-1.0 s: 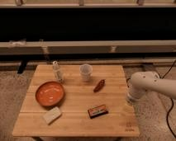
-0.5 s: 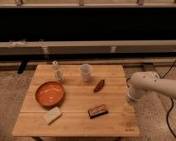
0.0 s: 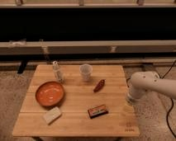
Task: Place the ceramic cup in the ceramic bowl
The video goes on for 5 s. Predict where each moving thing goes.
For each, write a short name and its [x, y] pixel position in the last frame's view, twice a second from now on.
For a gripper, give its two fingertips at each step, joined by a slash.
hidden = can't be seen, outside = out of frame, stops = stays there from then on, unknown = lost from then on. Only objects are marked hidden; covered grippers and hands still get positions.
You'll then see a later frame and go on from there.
robot's right gripper: [122, 114]/[125, 97] [122, 114]/[125, 97] [122, 114]/[125, 97] [122, 114]/[125, 97] [122, 114]/[125, 97] [118, 108]/[120, 91] [104, 96]/[103, 79] [93, 87]/[91, 71] [87, 84]/[83, 69] [85, 83]/[82, 69] [85, 84]/[82, 71]

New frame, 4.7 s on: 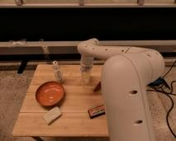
translucent white cup: [86, 72] [87, 73] [86, 74] [84, 78] [79, 84] [68, 89] [58, 90] [53, 91] [48, 93] stops
robot's right gripper: [85, 83]/[82, 69] [86, 85]/[83, 73] [87, 80]/[87, 75] [87, 79]/[87, 78] [81, 89]/[81, 88] [71, 97]/[70, 96] [60, 95]/[59, 93] [57, 100]/[53, 94] [54, 105]/[43, 90] [53, 103]/[43, 87] [57, 98]/[46, 82]

